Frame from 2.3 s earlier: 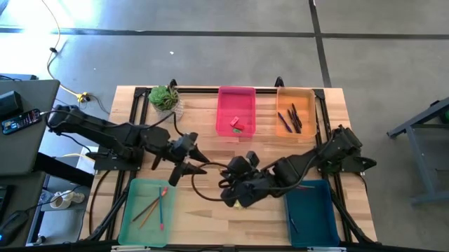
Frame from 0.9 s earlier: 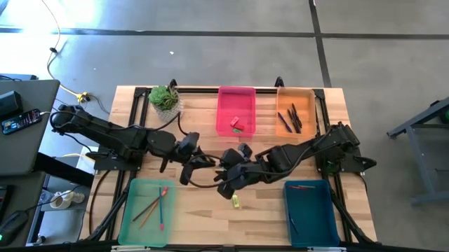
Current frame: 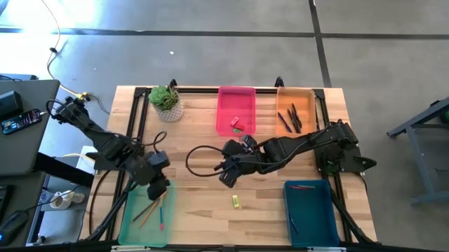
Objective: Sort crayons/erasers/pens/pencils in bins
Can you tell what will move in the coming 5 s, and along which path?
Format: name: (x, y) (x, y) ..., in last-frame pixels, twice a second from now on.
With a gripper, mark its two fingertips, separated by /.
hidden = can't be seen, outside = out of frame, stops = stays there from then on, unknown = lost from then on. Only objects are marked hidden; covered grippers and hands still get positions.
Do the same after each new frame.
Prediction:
yellow pencil: (164, 194) (151, 209) stops
robot's left gripper: (170, 183)/(170, 183) (152, 196)/(153, 197) (149, 201)/(150, 201) (149, 198)/(151, 204) (153, 194)/(153, 200) (157, 181)/(156, 187) (158, 177)/(157, 183) (159, 173)/(157, 179) (161, 162)/(159, 168) (162, 155)/(161, 162) (162, 156)/(161, 162)
robot's right gripper: (222, 162)/(227, 154) (222, 161)/(227, 154) (222, 167)/(229, 162) (224, 183)/(231, 178) (227, 198)/(236, 193) (230, 203)/(240, 199) (233, 204)/(241, 201) (236, 203)/(239, 202) (227, 202)/(229, 201) (216, 176)/(218, 175) (222, 151)/(224, 150)

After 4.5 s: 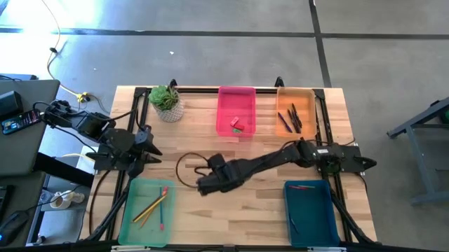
robot's left gripper: (162, 155)/(161, 162) (162, 156)/(161, 162) (166, 145)/(166, 151) (176, 141)/(176, 147) (185, 139)/(185, 143) (186, 138)/(186, 142) (178, 134)/(178, 137) (175, 134)/(175, 134) (173, 141)/(173, 141) (175, 147)/(175, 147) (177, 147)/(177, 147)
robot's right gripper: (216, 176)/(218, 175) (222, 151)/(224, 150) (228, 129)/(230, 127) (232, 120)/(234, 118) (233, 118)/(235, 116) (234, 118)/(238, 113) (230, 109)/(235, 104) (231, 100)/(236, 95) (232, 102)/(237, 96) (236, 100)/(241, 94) (257, 88)/(262, 80)

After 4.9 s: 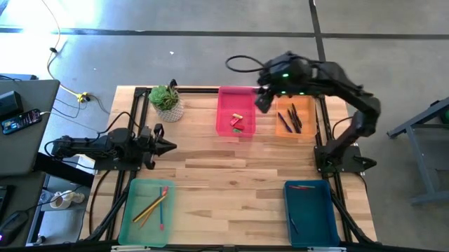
robot's right gripper: (252, 91)/(257, 84) (278, 101)/(282, 93) (278, 122)/(281, 114) (279, 132)/(281, 125) (281, 136)/(282, 130) stops

